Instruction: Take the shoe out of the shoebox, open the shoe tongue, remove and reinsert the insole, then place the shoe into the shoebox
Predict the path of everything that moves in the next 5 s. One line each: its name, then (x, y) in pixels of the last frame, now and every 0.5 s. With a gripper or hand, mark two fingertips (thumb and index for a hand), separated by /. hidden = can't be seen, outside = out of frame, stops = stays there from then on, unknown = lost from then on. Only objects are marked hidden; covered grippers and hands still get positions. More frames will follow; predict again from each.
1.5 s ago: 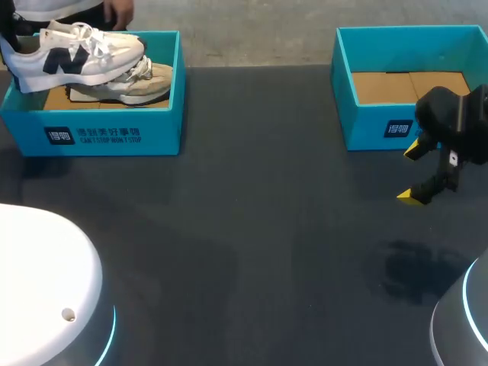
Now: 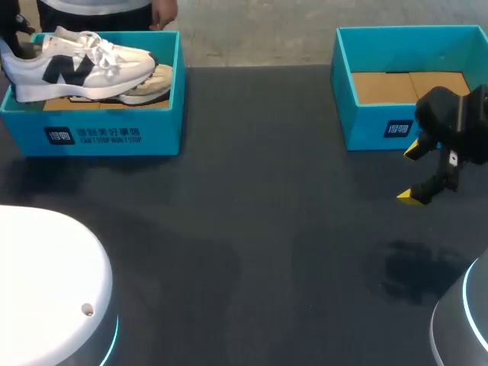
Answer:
white sneaker with black logo: (78, 68) (104, 84) (129, 100) (162, 119) (204, 142) (246, 166) (250, 188) (245, 209) (245, 215) (245, 221) (245, 226)
robot's left gripper: (11, 68)/(5, 66) (29, 83)/(23, 81) (53, 102)/(46, 100) (92, 119)/(84, 118) (137, 144)/(129, 142) (173, 166)/(166, 164) (178, 185)/(171, 182) (171, 206)/(164, 204) (168, 223)/(162, 222) (172, 227)/(165, 225) (180, 225)/(171, 222)

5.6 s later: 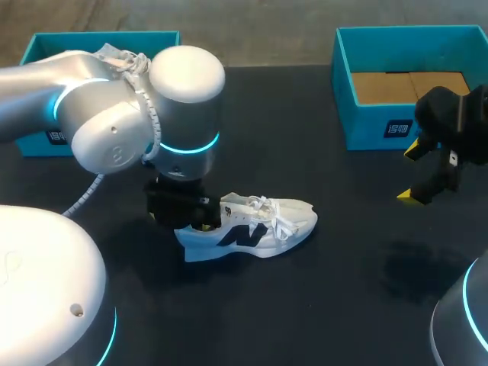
hand on the left: outside outside outside outside outside outside outside outside (104, 29)/(95, 33) (181, 31)/(175, 36) (252, 28)/(248, 40)
robot's left gripper: (200, 226)/(161, 218) (194, 215)/(152, 217) (187, 209)/(148, 217) (185, 210)/(147, 220) (178, 204)/(140, 225) (157, 206)/(124, 237) (144, 213)/(121, 247) (130, 216)/(119, 249) (117, 213)/(112, 249) stops

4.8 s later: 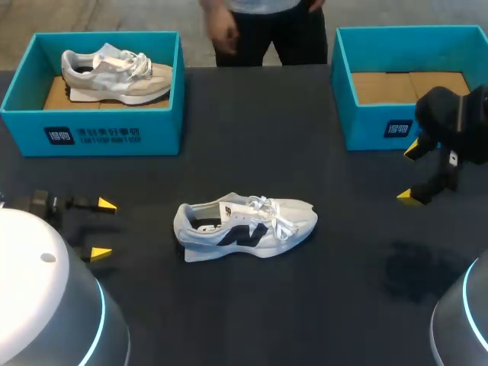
hand on the left: (236, 40)/(233, 54) (276, 10)/(272, 20) (256, 10)/(253, 20) (236, 10)/(234, 21) (210, 14)/(207, 22) (208, 15)/(206, 25) (207, 15)/(205, 25) stops
hand on the right: (310, 2)/(310, 11) (411, 19)/(410, 26) (379, 18)/(382, 26) (348, 17)/(353, 26) (301, 9)/(307, 23) (292, 8)/(296, 20) (294, 10)/(298, 21) (296, 11)/(300, 21) (295, 10)/(299, 21) (295, 10)/(299, 21) outside
robot's left gripper: (115, 212)/(111, 249) (117, 208)/(115, 244) (136, 214)/(139, 250) (162, 215)/(167, 250) (180, 220)/(186, 253) (191, 216)/(197, 249) (198, 214)/(203, 247) stops
robot's right gripper: (403, 199)/(409, 161) (403, 200)/(409, 161) (403, 199)/(409, 160) (403, 200)/(409, 161) (403, 200)/(409, 161) (403, 199)/(409, 161) (403, 199)/(409, 161) (403, 199)/(409, 161) (403, 200)/(409, 161) (403, 199)/(409, 161) (369, 185)/(392, 154)

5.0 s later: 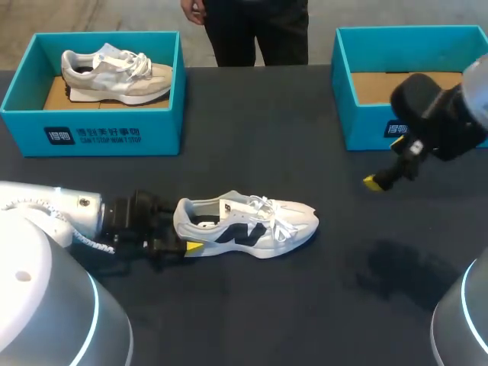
robot's right gripper: (369, 185)/(392, 154) (324, 187)/(365, 170) (283, 190)/(328, 175) (259, 188)/(302, 171) (254, 186)/(299, 172) (238, 183)/(285, 181) (220, 195)/(265, 191) (214, 212)/(255, 205) (220, 222)/(258, 212) (233, 221)/(263, 209) (244, 209)/(266, 199)

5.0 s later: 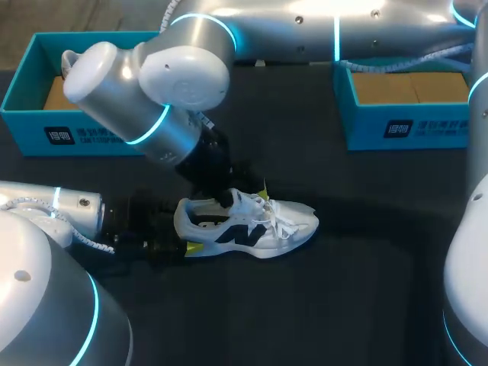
hand on the left: outside (204, 13)/(199, 24) (211, 18)/(208, 29) (231, 18)/(227, 31) (251, 19)/(246, 33) outside outside outside outside outside outside
robot's right gripper: (244, 209)/(266, 199) (270, 199)/(271, 199) (294, 202)/(295, 202) (301, 214)/(310, 212) (277, 205)/(314, 199) (249, 192)/(287, 172) (217, 190)/(247, 158) (217, 197)/(227, 169) (229, 183)/(229, 183) (224, 199)/(224, 199) (225, 210)/(225, 210)

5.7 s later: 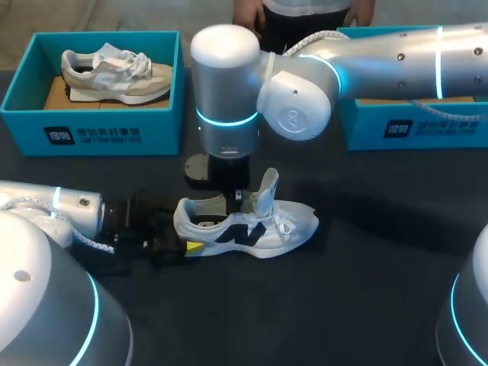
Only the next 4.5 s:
black insole: (245, 227) (245, 227) (245, 227) (245, 227) (245, 226) (245, 224) (244, 217) (241, 210) (234, 207) (233, 207)
hand on the left: (264, 26)/(258, 39) (264, 26)/(259, 39) (264, 26)/(260, 39) (265, 27)/(261, 40) (264, 27)/(258, 40) (263, 27)/(256, 40) (262, 27)/(253, 40) (258, 26)/(248, 40) (234, 39)/(224, 56) (181, 110)/(168, 131)
hand on the right: (346, 25)/(356, 34) (346, 25)/(356, 34) (346, 26)/(357, 34) (346, 26)/(357, 34) (346, 26)/(356, 34) (345, 26)/(356, 34) (345, 26)/(356, 34) (343, 25)/(353, 33) (334, 23)/(342, 33) outside
robot's right gripper: (234, 218)/(234, 218) (232, 223)/(232, 212) (230, 228)/(229, 215) (232, 233)/(231, 223) (233, 231)/(233, 230) (236, 222)/(236, 222) (238, 209)/(238, 209) (234, 196)/(234, 196) (223, 195)/(218, 189) (224, 185)/(220, 175)

